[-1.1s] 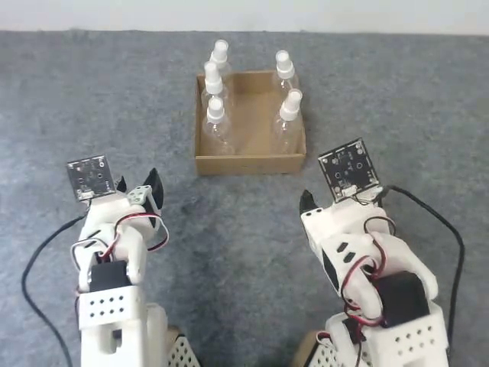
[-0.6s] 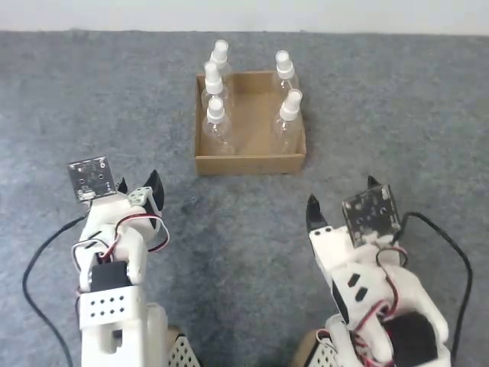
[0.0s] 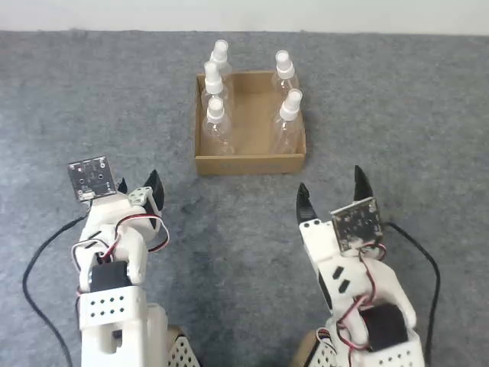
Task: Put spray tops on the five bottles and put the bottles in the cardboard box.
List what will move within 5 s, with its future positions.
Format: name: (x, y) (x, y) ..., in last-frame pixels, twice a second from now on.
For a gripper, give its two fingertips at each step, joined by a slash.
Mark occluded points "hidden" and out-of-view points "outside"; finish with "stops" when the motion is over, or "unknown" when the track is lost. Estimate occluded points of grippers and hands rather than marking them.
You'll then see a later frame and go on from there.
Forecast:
left gripper: (123, 177)/(155, 170) (136, 175)/(167, 169) (147, 177)/(172, 172) (159, 182)/(172, 179) (167, 187)/(174, 186) (164, 198)/(171, 196) (162, 208)/(168, 207) (161, 220)/(167, 219) (162, 233)/(168, 232) stops
right gripper: (302, 182)/(357, 165) (312, 178)/(364, 166) (316, 188)/(357, 181) (316, 207)/(340, 204) (316, 221)/(325, 220) (316, 226)/(325, 226) (316, 231)/(325, 231) (317, 237)/(325, 237) (318, 246)/(325, 245) (319, 251)/(325, 251) (319, 252)/(325, 252)

